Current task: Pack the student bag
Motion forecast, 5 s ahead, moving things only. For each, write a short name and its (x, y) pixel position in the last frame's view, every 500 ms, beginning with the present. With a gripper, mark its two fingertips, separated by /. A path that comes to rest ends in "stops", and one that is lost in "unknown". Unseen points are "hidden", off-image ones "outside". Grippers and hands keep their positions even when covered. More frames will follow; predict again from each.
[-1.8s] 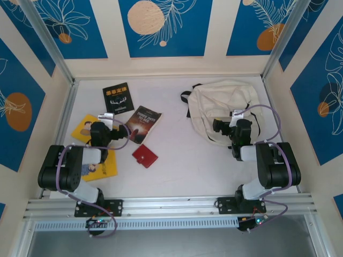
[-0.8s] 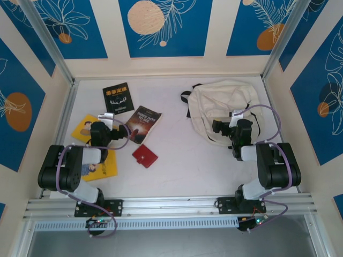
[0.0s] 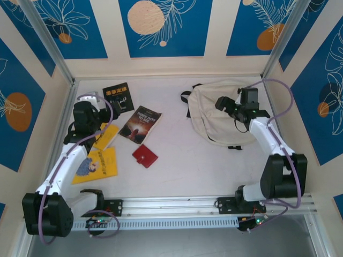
cream backpack: (225, 112) (225, 112) (213, 117) (199, 120) (192, 122) (186, 122) (179, 123) stops
brown Three Days to See book: (141, 125) (141, 125) (141, 125) (140, 125) (139, 125) (133, 126) (126, 126) (122, 126) stops
black book with yellow title: (118, 99) (118, 99) (118, 99) (118, 99) (117, 99) (115, 98) (112, 97) stops
yellow book with cartoon reader: (95, 132) (95, 132) (95, 132) (95, 132) (95, 132) (91, 132) (85, 132) (82, 132) stops
robot's left gripper: (98, 109)/(116, 104) (107, 120)/(122, 114) (109, 124)/(124, 117) (117, 123)/(131, 117) (166, 128)/(174, 128) (187, 138)/(191, 138) (165, 140)/(170, 140) (179, 134)/(188, 134) (190, 139)/(196, 139) (193, 137)/(197, 137) (193, 135)/(198, 135)
robot's right gripper: (219, 103)/(233, 110) (199, 118)/(210, 125) (173, 122)/(184, 127) (156, 115)/(166, 120) (213, 122)/(222, 129) (215, 127)/(222, 133) (195, 130)/(202, 136) (203, 125)/(210, 132) (213, 130)/(219, 137) (212, 130)/(216, 136) (211, 127)/(216, 133)

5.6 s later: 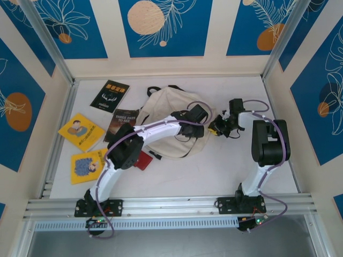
robot's left gripper: (194, 133)/(200, 133) (191, 136)/(195, 136) (191, 138)/(196, 138) (192, 138)/(192, 138) (186, 140)/(186, 140) (176, 145)/(180, 145) (186, 140)/(195, 140) (187, 141)/(192, 141) (188, 141)/(188, 141) (176, 144)/(177, 144) (168, 142)/(168, 142)

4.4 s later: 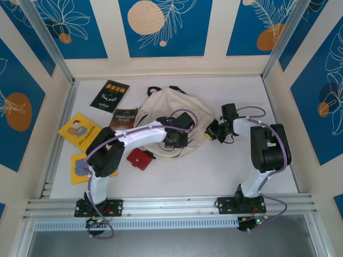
cream backpack: (174, 123) (174, 122) (177, 119) (180, 117) (182, 116) (185, 115) (187, 114) (193, 115) stops
robot's left gripper: (179, 144)/(179, 144) (169, 143)/(169, 143) (166, 141)/(166, 141) (172, 139)/(172, 139) (175, 140)/(175, 140) (168, 137)/(168, 137) (170, 130)/(170, 130) (199, 133)/(199, 133) (203, 136)/(204, 136) (196, 138)/(197, 139) (181, 132)/(181, 132)
robot's right gripper: (207, 134)/(207, 135) (208, 132)/(208, 132) (212, 125)/(215, 128) (204, 134)/(211, 143) (193, 138)/(198, 146) (206, 139)/(206, 140) (217, 125)/(220, 130) (215, 128)/(221, 142) (209, 133)/(212, 147) (206, 132)/(208, 137) (213, 138)/(213, 139)

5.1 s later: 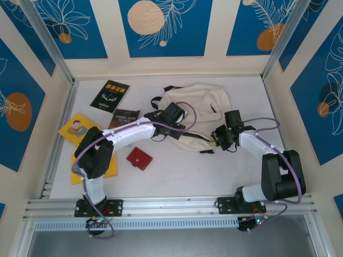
cream backpack: (195, 116) (195, 116) (195, 116) (195, 116) (195, 116) (195, 116) (193, 117) (192, 117) (191, 118) (189, 118) (187, 118)
robot's left gripper: (178, 130)/(178, 130) (179, 131)/(179, 131) (157, 125)/(170, 127) (154, 137)/(164, 134) (166, 141)/(171, 138) (171, 139)/(171, 138) (165, 134)/(165, 134) (164, 133)/(164, 133) (162, 133)/(162, 133) (158, 132)/(159, 132) (147, 137)/(153, 133)
robot's right gripper: (213, 138)/(214, 140) (212, 137)/(218, 144) (199, 124)/(211, 128) (184, 132)/(193, 133) (183, 141)/(189, 142) (180, 141)/(185, 141) (173, 139)/(179, 139) (166, 135)/(171, 134) (171, 132)/(171, 132) (172, 129)/(172, 129) (161, 126)/(161, 126)

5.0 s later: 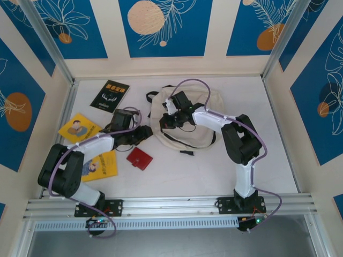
robot's left gripper: (147, 138)/(153, 134) (158, 138)/(164, 134) (163, 137)/(165, 136) (161, 138)/(161, 138) (157, 138)/(160, 136) (156, 139)/(162, 134) (160, 137)/(161, 136) (158, 140)/(158, 140) (156, 144)/(160, 141) (134, 130)/(148, 123) (116, 136)/(131, 128)
robot's right gripper: (161, 126)/(161, 126) (158, 123)/(158, 123) (157, 123)/(158, 123) (162, 122)/(162, 123) (162, 126)/(162, 127) (158, 128)/(158, 128) (157, 126)/(157, 126) (161, 117)/(161, 117) (162, 109)/(165, 110) (172, 115)/(183, 114) (158, 144)/(168, 138)

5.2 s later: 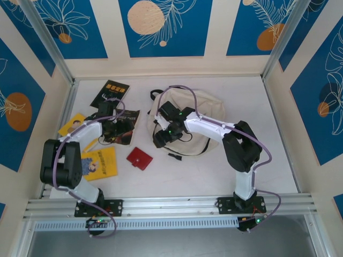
cream backpack: (186, 122) (189, 120) (191, 119) (191, 118) stops
brown Three Days to See book: (123, 127) (129, 126) (133, 126) stops
robot's left gripper: (117, 136)/(131, 129) (127, 136)/(138, 131) (130, 136)/(143, 130) (117, 140)/(128, 132) (121, 142)/(130, 136) (128, 136)/(134, 128) (127, 135)/(134, 127) (120, 142)/(130, 134) (119, 142)/(131, 135) (121, 142)/(131, 136) (125, 138)/(132, 130)
robot's right gripper: (158, 144)/(168, 139) (172, 142)/(182, 139) (162, 129)/(174, 128) (143, 130)/(151, 129) (145, 133)/(151, 133) (149, 131)/(153, 132) (146, 134)/(149, 135) (148, 133)/(149, 134) stops

